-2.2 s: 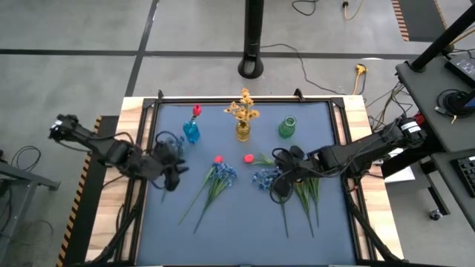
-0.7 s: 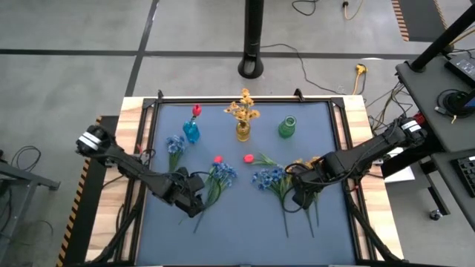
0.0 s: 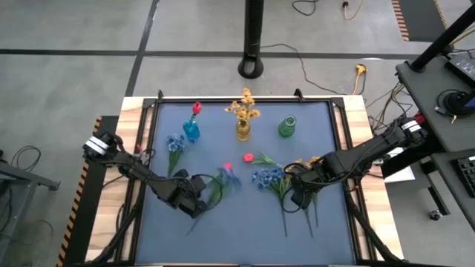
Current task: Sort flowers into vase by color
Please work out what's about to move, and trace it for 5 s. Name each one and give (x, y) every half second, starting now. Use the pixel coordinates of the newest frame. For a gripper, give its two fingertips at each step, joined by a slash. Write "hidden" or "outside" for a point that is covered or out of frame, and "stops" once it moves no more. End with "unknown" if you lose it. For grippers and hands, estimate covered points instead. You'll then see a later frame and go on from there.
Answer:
red tulip: (206, 186) (203, 177) (213, 179) (221, 174) (201, 145) (183, 128) (183, 105) (181, 97) (181, 93) stops
blue flower bunch: (218, 190) (223, 200) stops
robot's left gripper: (197, 189)/(198, 189) (196, 181)/(196, 181) (211, 183)/(211, 183) (222, 172)/(222, 172) (206, 146)/(206, 146) (188, 124)/(188, 124) (186, 108)/(186, 108) (185, 104)/(185, 104) (185, 102)/(185, 102) (184, 99)/(184, 99) (186, 98)/(186, 98)
robot's right gripper: (299, 197)/(305, 189) (297, 194)/(302, 187) (270, 190)/(272, 179) (249, 194)/(250, 182) stops

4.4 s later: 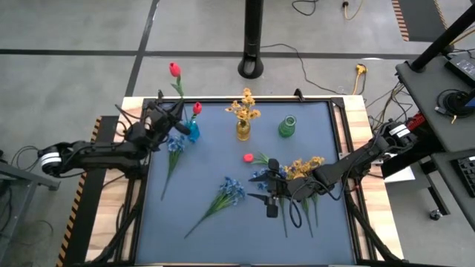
red tulip: (180, 90) (182, 90) (184, 89) (185, 90) (187, 93) (190, 98) (193, 103) stops
robot's left gripper: (184, 100)/(184, 100) (186, 98)/(186, 98) (187, 98)/(187, 98) (188, 99)/(188, 99) (188, 100)/(190, 101) (188, 102)/(193, 106) (184, 110)/(189, 115) (176, 131)/(182, 137) (201, 168)/(204, 178) (204, 198)/(205, 206) (209, 202)/(210, 213)

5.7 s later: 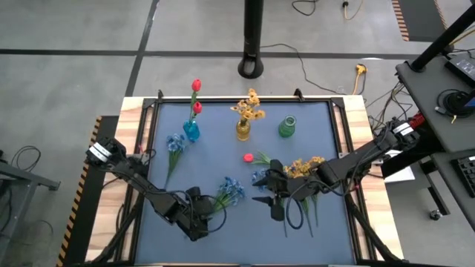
blue flower bunch: (223, 200) (222, 198) (223, 199) (231, 195) (234, 190) (244, 189) (250, 189) (254, 187) (272, 158) (295, 116) (299, 106)
robot's left gripper: (208, 206)/(211, 217) (206, 205)/(207, 210) (204, 204)/(205, 205) (214, 197)/(214, 197) (225, 189)/(225, 190) (235, 189)/(235, 189) (241, 190)/(241, 190) (238, 181)/(240, 189) (231, 190)/(231, 200) (215, 177)/(215, 187) (209, 171)/(210, 180)
robot's right gripper: (253, 198)/(253, 186) (253, 198)/(253, 186) (263, 199)/(263, 187) (261, 197)/(261, 186) (243, 199)/(244, 187) (235, 199)/(234, 181) (234, 192)/(234, 184) (234, 189)/(234, 186) (258, 166)/(259, 164) (285, 117)/(287, 116) (286, 96)/(288, 94)

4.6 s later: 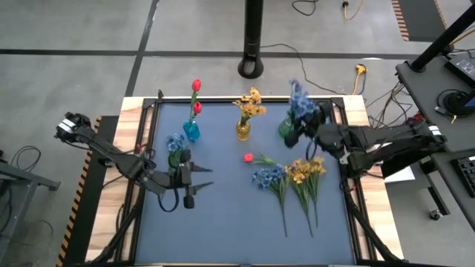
blue flower bunch: (299, 108) (299, 106) (300, 105) (300, 103) (296, 111) (293, 113) (291, 113) stops
robot's left gripper: (212, 172)/(213, 181) (209, 171)/(210, 180) (209, 171)/(210, 180) (208, 169)/(210, 178) (208, 168)/(210, 177) (206, 166)/(208, 175) (185, 170)/(190, 177) (168, 168)/(174, 172) (166, 168)/(171, 172) (169, 169)/(174, 172) (171, 170)/(173, 171)
robot's right gripper: (288, 109)/(290, 107) (285, 97)/(287, 95) (288, 99)/(290, 98) (289, 103)/(293, 101) (288, 107)/(297, 102) (290, 118)/(302, 110) (293, 124)/(304, 116) (293, 128)/(303, 120) (292, 131)/(301, 123) stops

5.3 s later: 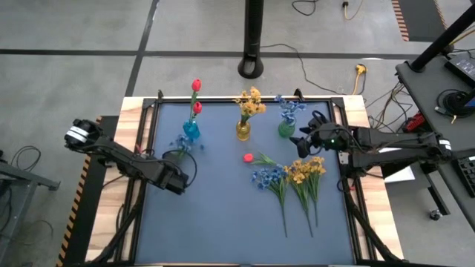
blue flower bunch: (180, 154) (208, 173) (234, 201) (241, 187) (252, 184) (255, 184) (255, 184) (275, 160) (302, 137) (320, 117) (321, 105)
robot's left gripper: (169, 169)/(170, 169) (194, 183)/(194, 183) (222, 199)/(222, 199) (230, 192)/(230, 192) (244, 189)/(244, 189) (245, 187)/(245, 188) (244, 181)/(245, 188) (233, 176)/(235, 188) (218, 164)/(220, 175) (210, 150)/(215, 161) (210, 150)/(214, 161)
robot's right gripper: (290, 138)/(299, 129) (286, 155)/(293, 145) (273, 177)/(278, 163) (253, 192)/(255, 176) (242, 198)/(243, 181) (242, 192)/(243, 184) (243, 189)/(243, 186) (265, 168)/(265, 166) (292, 142)/(293, 141) (307, 119)/(309, 118) (308, 107)/(310, 107)

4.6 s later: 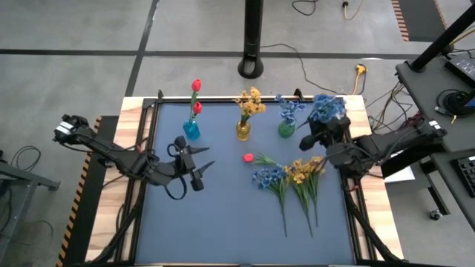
blue flower bunch: (323, 113) (320, 103) (316, 98) (309, 99) (307, 100) (301, 106) (295, 111) (293, 114) (294, 116) stops
robot's left gripper: (210, 149)/(215, 161) (210, 150)/(214, 161) (210, 150)/(214, 161) (210, 150)/(214, 161) (210, 150)/(214, 161) (210, 150)/(214, 161) (209, 150)/(213, 162) (209, 151)/(213, 162) (209, 151)/(213, 162) (209, 151)/(213, 162) (219, 165)/(220, 177)
robot's right gripper: (309, 115)/(311, 115) (307, 106)/(308, 105) (305, 101)/(307, 101) (299, 104)/(301, 104) (298, 105)/(300, 104) (294, 107)/(299, 105) (290, 110)/(299, 106) (289, 121)/(302, 114) (295, 123)/(308, 116) stops

